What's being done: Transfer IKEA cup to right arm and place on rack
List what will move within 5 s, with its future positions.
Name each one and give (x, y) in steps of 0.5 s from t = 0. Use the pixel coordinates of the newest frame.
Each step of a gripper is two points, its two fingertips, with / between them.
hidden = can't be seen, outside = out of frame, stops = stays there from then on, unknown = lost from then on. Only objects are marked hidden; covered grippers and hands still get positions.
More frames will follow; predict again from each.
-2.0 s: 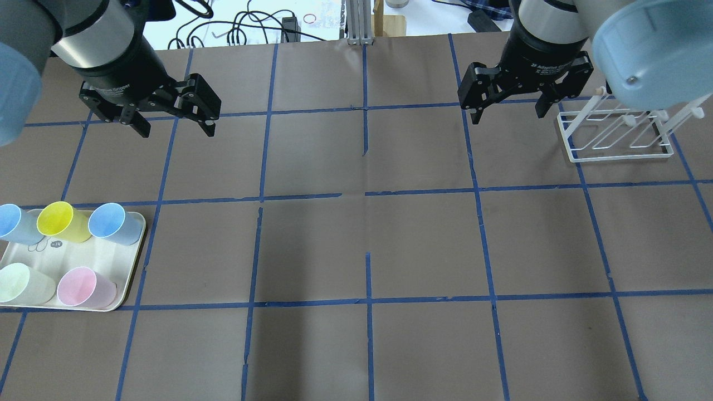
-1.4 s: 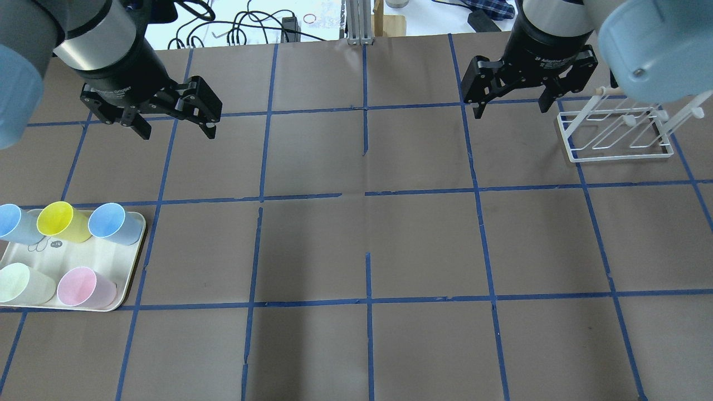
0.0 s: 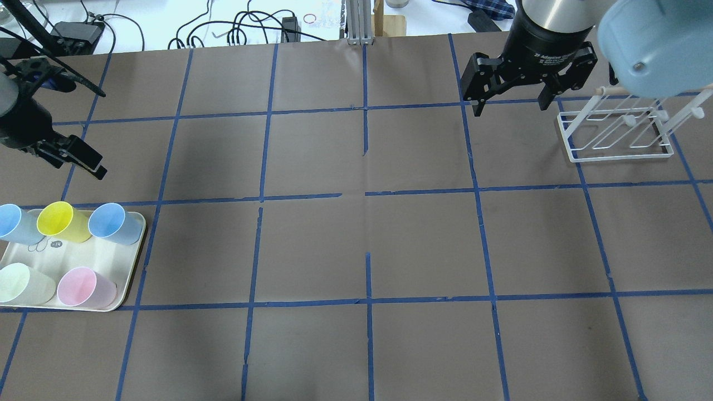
light blue cup: (115, 224) (115, 224) (115, 224) (114, 227) (113, 230) (113, 233) (112, 231) (112, 229) (111, 227) (150, 190) (192, 149)
robot's left gripper: (62, 164)/(102, 174) (74, 188)/(105, 200) (83, 191)/(112, 204) (88, 202)/(116, 216) (82, 198)/(111, 212) (82, 201)/(111, 215) (90, 212)/(116, 228) (99, 216)/(115, 228) (104, 221)/(105, 221) (98, 192)/(99, 192) (164, 161)/(164, 160)
robot's right gripper: (478, 111)/(538, 106) (478, 111)/(538, 106) (480, 110)/(540, 105) (491, 104)/(552, 102) (503, 98)/(561, 109) (508, 92)/(556, 126) (495, 71)/(529, 127) (486, 45)/(511, 114) (486, 43)/(510, 112) (485, 43)/(509, 113) (474, 27)/(493, 105)

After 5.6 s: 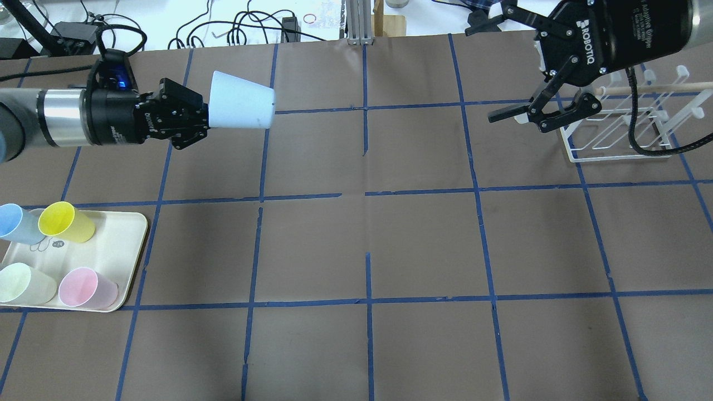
light blue cup: (241, 101) (294, 93) (348, 84) (401, 75) (413, 79) (416, 81) (416, 82) (417, 82) (417, 82) (414, 81) (420, 84)
robot's left gripper: (245, 114)/(245, 113) (325, 95)/(325, 93) (381, 88)/(380, 86) (407, 94)/(407, 92) (418, 100)/(417, 98) (419, 102)/(419, 100) (420, 102)/(419, 101) (420, 102)/(419, 101) (420, 103)/(419, 101) (420, 104)/(419, 101) (416, 119)/(398, 78)
robot's right gripper: (466, 37)/(487, 116) (465, 37)/(486, 115) (463, 42)/(483, 119) (455, 41)/(475, 119) (440, 31)/(459, 112) (427, 26)/(446, 110) (424, 36)/(440, 106) (424, 38)/(442, 110) (424, 40)/(441, 109) (423, 45)/(437, 104) (423, 44)/(437, 102)

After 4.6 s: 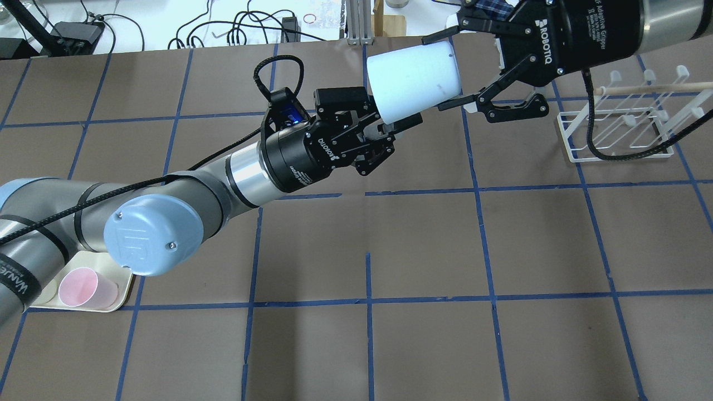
light blue cup: (413, 80) (423, 86) (447, 103) (499, 123) (560, 121) (625, 110) (640, 110) (630, 112) (616, 126) (618, 134) (619, 137)
robot's left gripper: (421, 106)/(418, 100) (406, 119)/(383, 69) (336, 135)/(321, 85) (292, 184)/(304, 155) (244, 195)/(274, 183) (198, 156)/(241, 160) (161, 118)/(214, 126) (149, 112)/(205, 119) stops
robot's right gripper: (423, 45)/(437, 104) (424, 43)/(439, 101) (445, 69)/(466, 117) (497, 104)/(530, 130) (554, 105)/(592, 115) (608, 98)/(648, 101) (623, 96)/(662, 100) (617, 98)/(653, 101) (606, 100)/(651, 104) (601, 92)/(653, 96) (549, 93)/(605, 97)

